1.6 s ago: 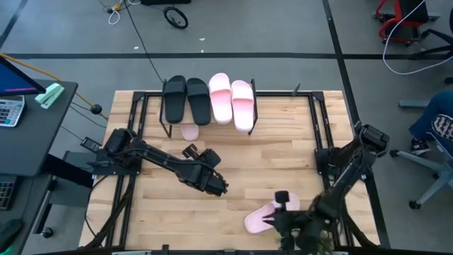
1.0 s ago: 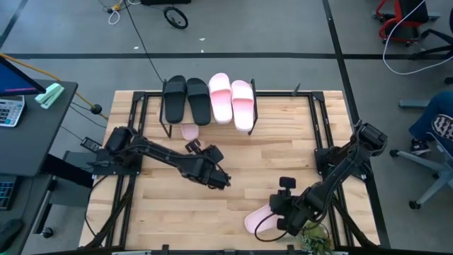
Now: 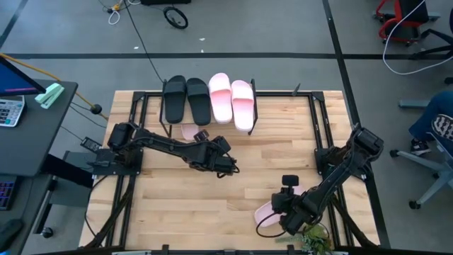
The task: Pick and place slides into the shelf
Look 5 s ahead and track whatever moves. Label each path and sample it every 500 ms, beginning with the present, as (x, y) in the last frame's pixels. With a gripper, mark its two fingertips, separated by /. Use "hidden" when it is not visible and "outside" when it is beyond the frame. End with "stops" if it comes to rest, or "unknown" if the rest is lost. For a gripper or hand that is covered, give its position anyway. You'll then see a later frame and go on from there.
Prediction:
pink slide sandal: (280, 206) (293, 205) (298, 205) (277, 208) (237, 203) (226, 165) (223, 147) (223, 146) (222, 146) (222, 146) (224, 120)
robot's left gripper: (218, 145)/(218, 146) (218, 149)/(218, 150) (218, 149)/(218, 150) (218, 149)/(218, 149) (208, 140)/(208, 140) (203, 146)/(203, 146) (202, 152)/(202, 152) (202, 154)/(202, 154) (201, 160)/(201, 161) stops
robot's right gripper: (278, 198)/(278, 193) (299, 196)/(300, 191) (307, 193)/(307, 193) (279, 195)/(279, 195) (235, 191)/(234, 190) (220, 160)/(219, 160) (217, 143)/(216, 140) (217, 172)/(217, 170) (219, 172)/(219, 172) (216, 172)/(216, 172) (223, 146)/(223, 146)

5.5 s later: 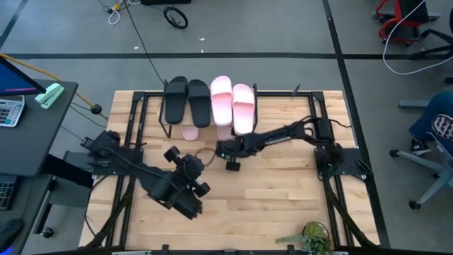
pink slide sandal: (190, 118) (190, 118) (190, 118) (190, 118) (191, 118) (195, 119) (201, 119) (211, 118) stops
black slide sandal: (176, 100) (176, 101) (176, 101) (176, 101) (178, 101) (189, 99) (200, 97) (212, 96) stops
black slide sandal: (200, 103) (200, 105) (200, 105) (200, 105) (202, 104) (213, 102) (225, 100) (236, 99) stops
pink slide sandal: (222, 101) (222, 103) (222, 103) (222, 103) (224, 102) (235, 99) (246, 97) (258, 97) stops
pink slide sandal: (243, 109) (243, 112) (243, 112) (243, 112) (246, 111) (257, 108) (269, 105) (280, 106) stops
black-framed shoe rack: (210, 110) (210, 112) (210, 112) (210, 112) (212, 112) (223, 110) (235, 108) (246, 107) stops
robot's left gripper: (200, 160)/(200, 160) (190, 152)/(190, 152) (167, 137)/(167, 137) (145, 124)/(145, 124) (153, 117)/(153, 117) (168, 112)/(168, 112) (190, 112)/(190, 112) (200, 112)/(200, 112) (185, 118)/(186, 118) (183, 121)/(184, 122) (195, 140)/(195, 141)
robot's right gripper: (231, 146)/(231, 146) (236, 161)/(236, 161) (264, 175)/(264, 175) (275, 200)/(275, 200) (272, 195)/(272, 195) (272, 194)/(272, 194) (272, 194)/(272, 194) (272, 194)/(272, 194) (275, 199)/(275, 199) (280, 179)/(280, 179) (276, 197)/(276, 197)

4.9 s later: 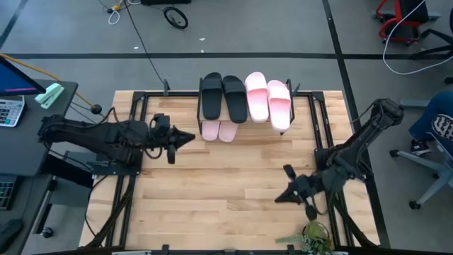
robot's left gripper: (195, 135)/(195, 136) (185, 132)/(185, 133) (165, 122)/(165, 123) (159, 117)/(159, 118) (165, 120)/(165, 121) (177, 133)/(177, 134) (171, 134)/(171, 135) (167, 136)/(167, 137) stops
robot's right gripper: (275, 203)/(275, 203) (291, 188)/(290, 188) (292, 185)/(292, 184) stops

